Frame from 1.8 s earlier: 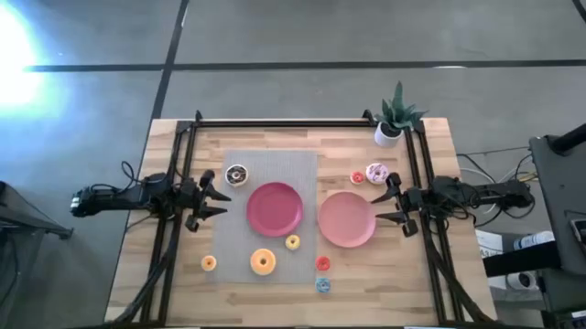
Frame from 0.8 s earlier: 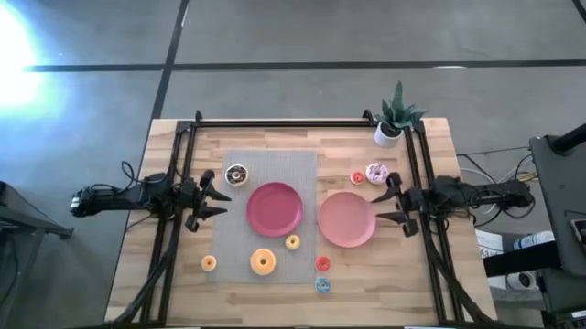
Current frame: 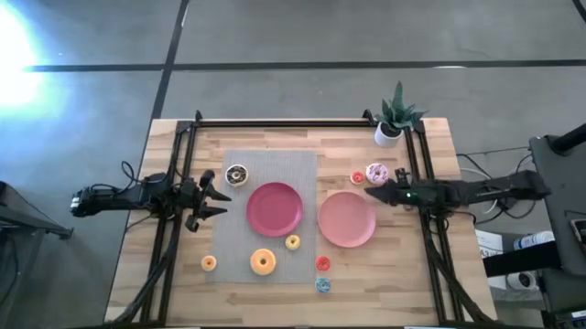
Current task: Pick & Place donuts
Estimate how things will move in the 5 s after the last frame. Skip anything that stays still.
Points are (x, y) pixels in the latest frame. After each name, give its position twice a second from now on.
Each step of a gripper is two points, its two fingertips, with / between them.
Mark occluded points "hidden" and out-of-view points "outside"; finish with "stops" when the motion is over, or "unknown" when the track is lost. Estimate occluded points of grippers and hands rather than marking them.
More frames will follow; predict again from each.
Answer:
white donut with purple stripes: (377, 173) (377, 173) (377, 173) (377, 172) (371, 182) (362, 201) (360, 205) (358, 207) (357, 207) (356, 208) (350, 210)
robot's left gripper: (231, 202)/(229, 210) (231, 202)/(229, 210) (231, 202)/(229, 210) (231, 202)/(229, 210) (231, 202)/(229, 210) (231, 202)/(229, 210) (231, 202)/(229, 210) (231, 197)/(229, 206) (222, 176)/(217, 178) (251, 173)/(252, 177) (294, 189)/(295, 197)
robot's right gripper: (364, 188)/(367, 190) (382, 175)/(393, 178) (378, 171)/(390, 173) (377, 176)/(387, 176) (374, 176)/(375, 176) (360, 212)/(361, 211) (353, 210)/(359, 201) (358, 209)/(365, 198) (358, 209)/(364, 198) (356, 210)/(364, 200) (351, 210)/(360, 204)

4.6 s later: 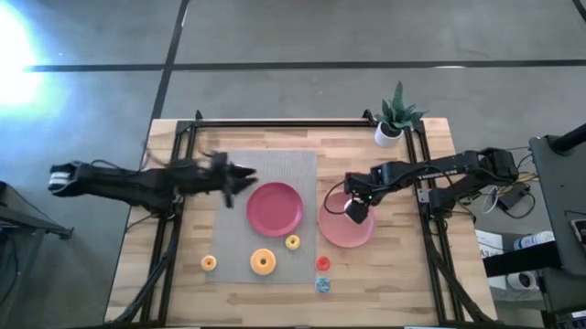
chocolate donut: hidden (236, 175) (236, 175) (236, 175) (236, 175) (236, 175) (236, 175) (238, 174) (249, 165) (281, 176) (308, 181)
robot's left gripper: (260, 174)/(262, 180) (304, 190)/(305, 198) (337, 202)/(338, 209) (343, 206)/(344, 213) (296, 181)/(300, 188) (238, 154)/(244, 158) (229, 164)/(234, 169) (234, 167)/(239, 172) (240, 167)/(240, 167) (282, 169)/(282, 169) (311, 177)/(311, 177)
robot's right gripper: (357, 210)/(364, 201) (349, 210)/(359, 204) (345, 208)/(355, 203) (352, 206)/(362, 199) (357, 192)/(368, 184) (349, 195)/(360, 187) (348, 196)/(359, 188) (348, 197)/(359, 189) (345, 201)/(354, 194) (317, 181)/(325, 180) (317, 181)/(325, 180)

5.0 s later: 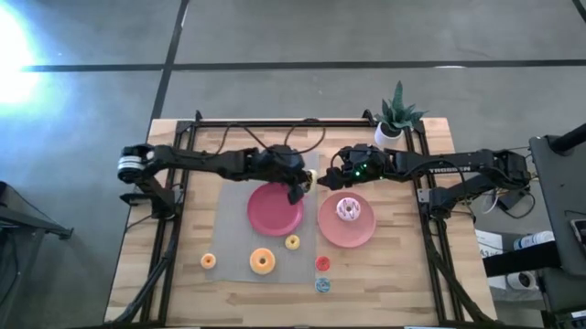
chocolate donut: (308, 181) (311, 182) (314, 183) (316, 184) (329, 191) (342, 203) (351, 217) (361, 232) stops
robot's left gripper: (311, 177)/(311, 177) (311, 180)/(311, 180) (316, 178)/(316, 178) (317, 178)/(318, 180) (313, 184)/(316, 192) (299, 184)/(302, 193) (297, 185)/(300, 194) (296, 186)/(299, 195) (285, 189)/(287, 198) (258, 222)/(256, 231) (254, 256)/(249, 266)
robot's right gripper: (317, 181)/(325, 180) (325, 183)/(335, 181) (318, 186)/(327, 184) (317, 188)/(321, 187) (327, 190)/(327, 189) (356, 220)/(357, 220) (354, 232)/(355, 231) (365, 234)/(372, 231) (361, 226)/(369, 222) (360, 220)/(367, 213) (358, 219)/(364, 211)

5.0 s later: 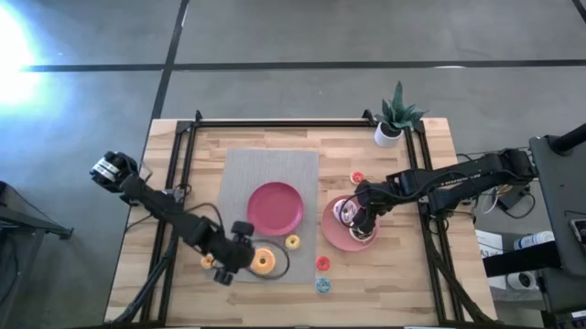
large orange donut with pink icing: (263, 261) (263, 261) (263, 261) (279, 228) (293, 204) (303, 200) (308, 192) (311, 192) (313, 194) (324, 208) (338, 225)
robot's left gripper: (254, 256)/(249, 266) (263, 265)/(258, 276) (263, 266)/(261, 271) (258, 251)/(258, 252) (295, 206)/(295, 207) (303, 200)/(303, 201) (305, 193)/(305, 193) (312, 190)/(312, 191) (312, 196)/(312, 197) (302, 187)/(304, 195) (293, 194)/(295, 203)
robot's right gripper: (358, 219)/(364, 211) (358, 219)/(364, 211) (358, 219)/(363, 211) (333, 214)/(331, 201) (317, 195)/(315, 182) (317, 200)/(314, 185) (322, 196)/(319, 177) (320, 200)/(316, 185) (318, 198)/(317, 190) (343, 212)/(343, 212) (342, 233)/(344, 232)

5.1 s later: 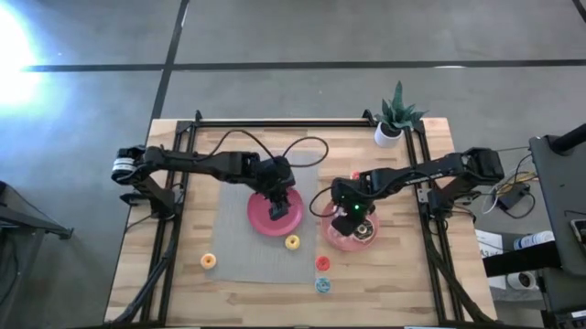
small orange donut: (208, 261) (208, 261) (208, 261) (208, 261) (208, 261) hidden hidden hidden hidden hidden (258, 208)
robot's left gripper: (288, 194)/(291, 203) (275, 199)/(278, 208) (253, 199)/(255, 208) (206, 242)/(208, 251) (205, 258)/(205, 268) (207, 264)/(206, 275) (210, 262)/(211, 273) (211, 259)/(211, 268) (208, 261)/(208, 261) (230, 236)/(230, 236) (258, 208)/(258, 208)
robot's right gripper: (343, 236)/(345, 234) (342, 236)/(348, 232) (344, 214)/(351, 203) (335, 212)/(338, 199) (335, 212)/(338, 199) (333, 210)/(336, 197) (332, 209)/(335, 197) (332, 210)/(335, 197) (332, 210)/(335, 197) (302, 208)/(302, 194) (283, 201)/(280, 185)

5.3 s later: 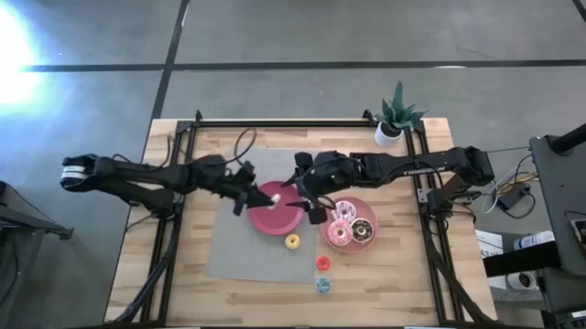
small orange donut: (274, 201) (286, 205) (286, 203) (288, 200) (286, 209) hidden hidden hidden hidden (288, 217) (288, 217)
robot's left gripper: (273, 201)/(273, 201) (286, 205)/(286, 205) (286, 200)/(286, 200) (287, 195)/(287, 195) (270, 185)/(272, 190) (244, 179)/(247, 185) (240, 184)/(243, 191) (248, 202)/(249, 210) (272, 239)/(272, 247) (292, 244)/(290, 252) (292, 239)/(292, 246)
robot's right gripper: (287, 204)/(283, 188) (292, 206)/(288, 191) (292, 207)/(289, 197) (292, 203)/(291, 201) (292, 204)/(293, 204) (283, 221)/(284, 221) (291, 216)/(296, 210) (305, 211)/(307, 201) (334, 209)/(336, 200) (343, 206)/(346, 196) (344, 206)/(346, 196)

